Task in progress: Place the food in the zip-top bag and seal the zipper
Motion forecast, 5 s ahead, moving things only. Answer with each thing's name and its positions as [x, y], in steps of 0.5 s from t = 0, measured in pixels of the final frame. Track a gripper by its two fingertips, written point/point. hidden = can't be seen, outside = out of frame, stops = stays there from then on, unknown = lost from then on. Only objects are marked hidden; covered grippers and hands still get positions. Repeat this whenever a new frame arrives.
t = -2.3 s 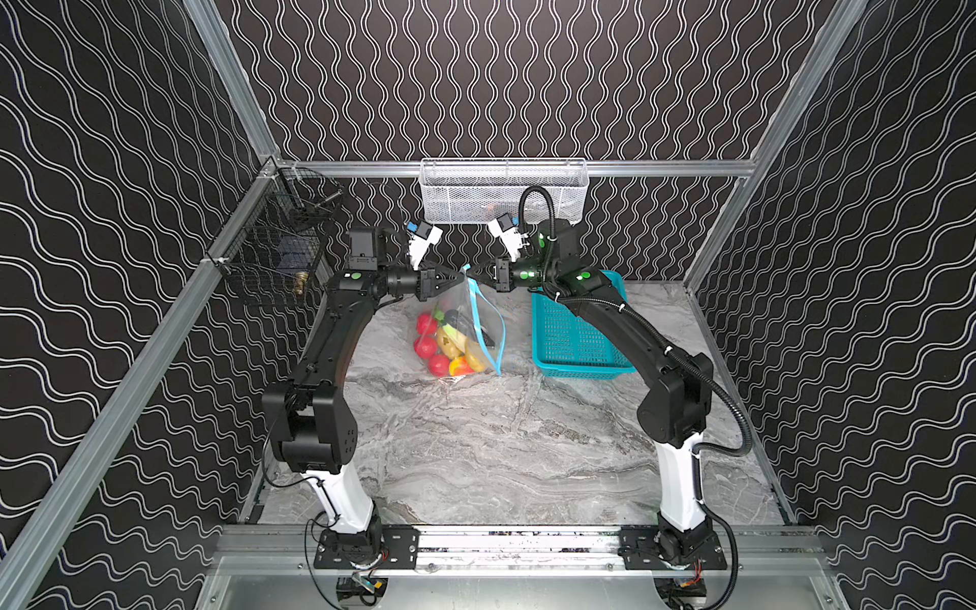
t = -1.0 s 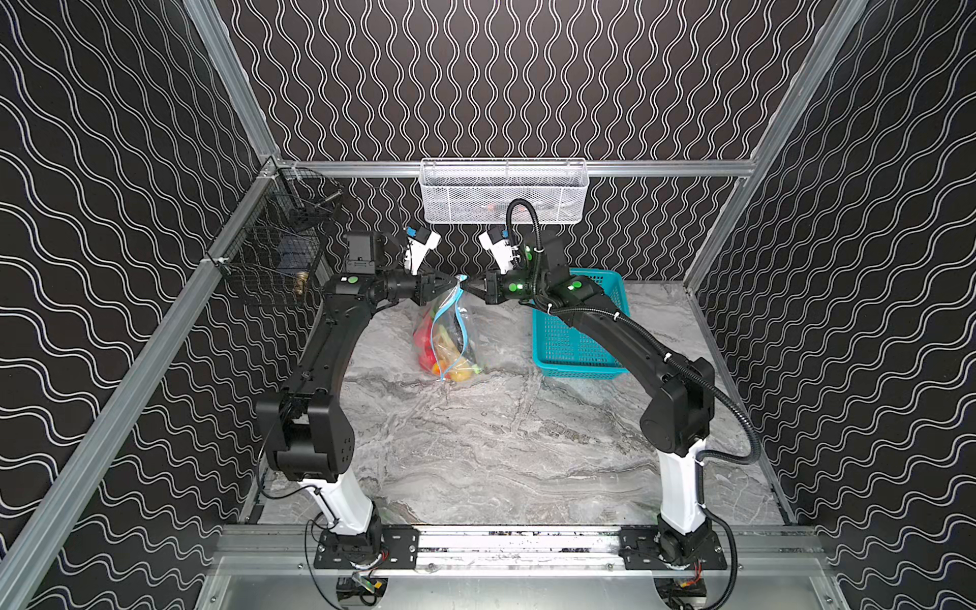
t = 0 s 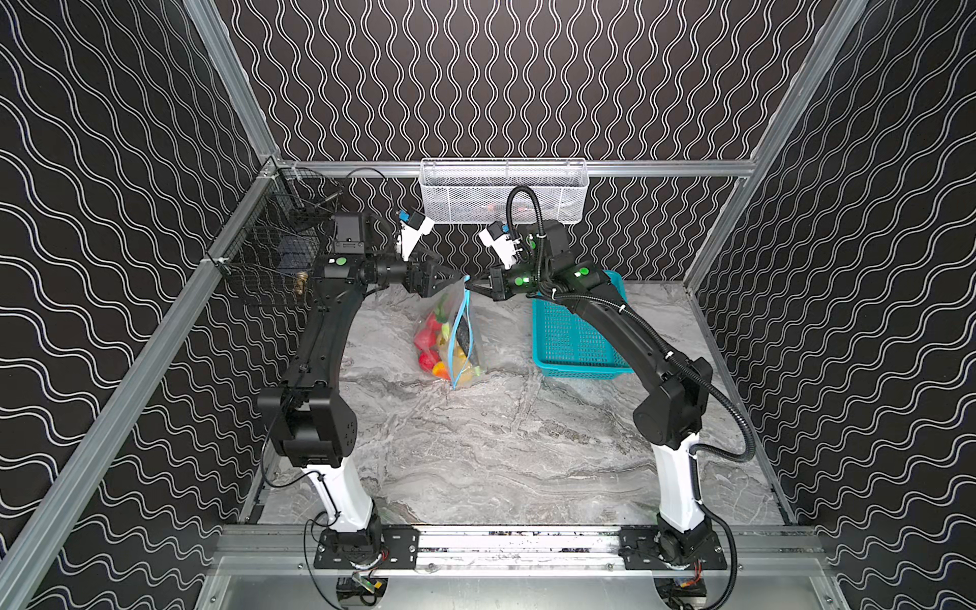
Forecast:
left gripper: [462, 273]/[461, 279] [462, 280]/[457, 294] [465, 279]/[461, 294] [468, 279]/[464, 290] [467, 279]/[465, 285] [465, 279]/[465, 284] [462, 278]/[462, 283] [459, 277]/[459, 282] [451, 276]/[451, 282] [436, 271]/[437, 287] [430, 268]/[433, 297]
right gripper: [467, 282]/[467, 287] [465, 284]/[465, 289] [464, 285]/[464, 290] [465, 284]/[465, 288] [467, 282]/[467, 287] [467, 279]/[467, 287] [465, 282]/[465, 291] [460, 291]/[460, 298] [461, 290]/[461, 296] [459, 290]/[459, 296] [457, 298]/[457, 304]

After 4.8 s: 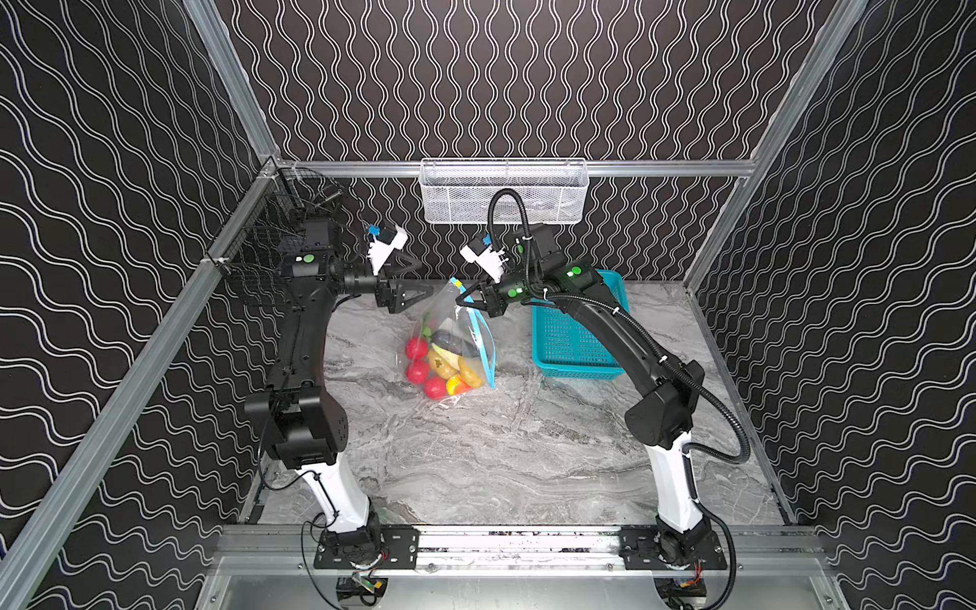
left gripper: [424, 262]/[429, 293] [443, 280]/[443, 305] [448, 283]/[448, 301] [452, 285]/[450, 295] [453, 285]/[452, 291] [453, 284]/[453, 289] [453, 284]/[453, 288] [453, 283]/[453, 287] [452, 278]/[452, 283] [447, 275]/[447, 279] [442, 269]/[442, 274]

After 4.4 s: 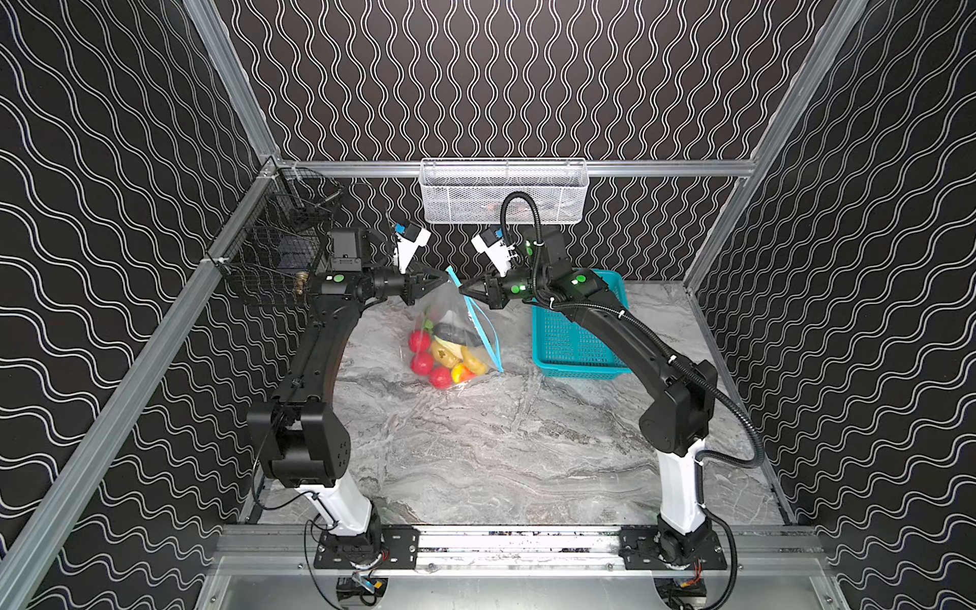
clear zip-top bag of toy produce: [453, 335] [450, 329] [447, 323] [442, 316] [439, 313] [433, 311] [434, 315] [441, 344] [450, 379] [454, 378] [455, 369]
left gripper: [448, 276]/[448, 281] [444, 271]/[444, 275] [439, 265]/[439, 270] [435, 259]/[435, 264] [429, 255]/[429, 259] [422, 252]/[422, 257] [414, 257]/[414, 261] [407, 291]/[408, 295] [402, 332]/[404, 336] [407, 332]/[408, 336] [415, 322]/[415, 327]
right gripper: [459, 287]/[459, 291] [466, 296]/[466, 300] [473, 305]/[473, 309] [482, 317]/[482, 322] [488, 327]/[488, 332] [493, 332]/[493, 336] [499, 328]/[499, 332] [497, 339]/[498, 343] [493, 354]/[495, 358] [493, 339]/[494, 343] [491, 319]/[491, 324]

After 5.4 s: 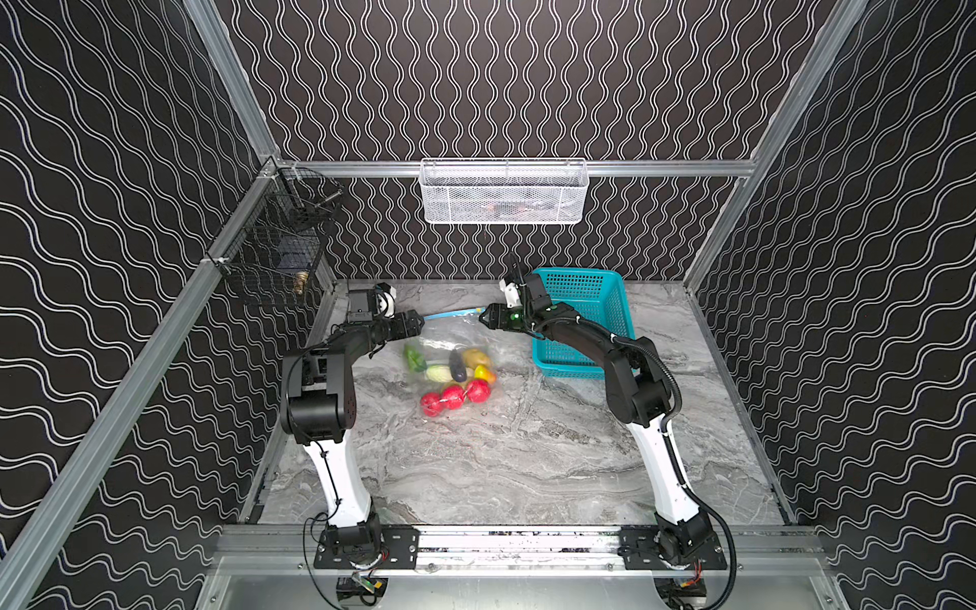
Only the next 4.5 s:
left gripper: [424, 317]/[424, 323] [415, 300]/[415, 316] [401, 296]/[402, 317] [400, 332]/[402, 353] [400, 353]/[403, 376] [399, 362]/[404, 388] [399, 363]/[405, 389] [406, 364]/[411, 390] [413, 366]/[417, 390] [415, 366]/[418, 390]
right gripper: [479, 316]/[480, 320] [480, 297]/[493, 312] [516, 293]/[527, 310] [572, 310]/[571, 328] [604, 335]/[600, 352] [619, 360]/[616, 375] [623, 367]/[619, 383] [630, 362]/[624, 383] stops

